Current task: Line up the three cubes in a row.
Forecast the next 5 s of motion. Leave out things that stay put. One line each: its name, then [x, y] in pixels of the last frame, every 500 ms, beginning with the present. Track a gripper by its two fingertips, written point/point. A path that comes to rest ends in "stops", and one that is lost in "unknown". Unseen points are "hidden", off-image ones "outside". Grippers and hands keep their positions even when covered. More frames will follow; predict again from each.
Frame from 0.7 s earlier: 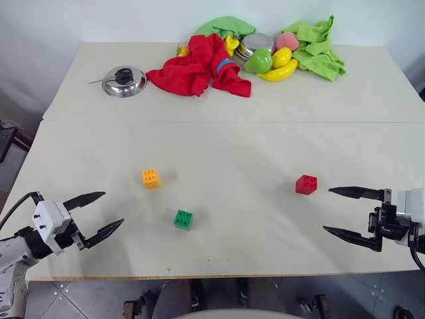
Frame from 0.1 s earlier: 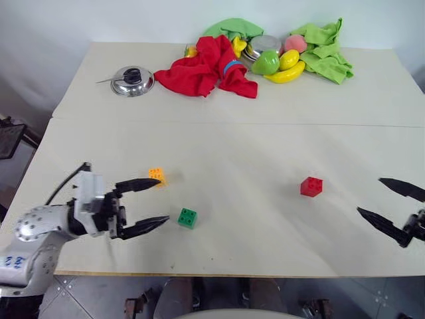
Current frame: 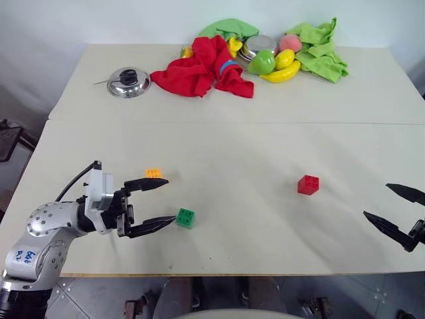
red toy brick: [308, 185] [307, 184] [296, 181] [279, 176] [275, 176] [278, 177] [281, 178] [279, 177] [283, 178] stops
green toy brick: [185, 219] [184, 219] [182, 219] [180, 220] [180, 220] [182, 219] [185, 219] [184, 219] [189, 201] [219, 185] [242, 175]
left gripper: [169, 181]/[177, 217] [175, 184]/[182, 220] [176, 186]/[183, 222] [174, 187]/[182, 223] [159, 192]/[167, 227] [134, 201]/[142, 234] [109, 209]/[118, 241] [175, 204]/[175, 240] [189, 191]/[190, 211] [219, 176]/[220, 190] [241, 167]/[243, 179]
right gripper: [385, 185]/[363, 211] [330, 174]/[321, 199] [297, 169]/[294, 190] [279, 168]/[277, 185] [277, 174]/[276, 195] [283, 182]/[284, 212] [289, 191]/[292, 230] [307, 200]/[309, 239] [320, 205]/[317, 243] [325, 200]/[317, 236] [328, 198]/[316, 232]

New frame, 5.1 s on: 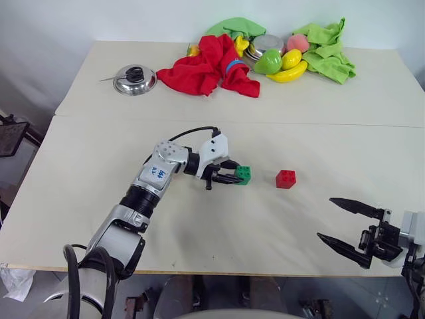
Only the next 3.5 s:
orange toy brick: hidden hidden [151, 178] [151, 178] [151, 177] [180, 173] [203, 174] [205, 176]
left gripper: [242, 167]/[244, 179] [241, 159]/[242, 188] [161, 144]/[168, 177] [153, 156]/[162, 184] [145, 167]/[155, 191] [180, 165]/[184, 182] [202, 166]/[205, 181] [198, 162]/[199, 182]
right gripper: [329, 199]/[317, 233] [334, 187]/[317, 219] [294, 189]/[292, 228] [297, 191]/[295, 229] [299, 194]/[298, 231] [314, 204]/[309, 240] [326, 208]/[317, 244] [333, 204]/[321, 239]

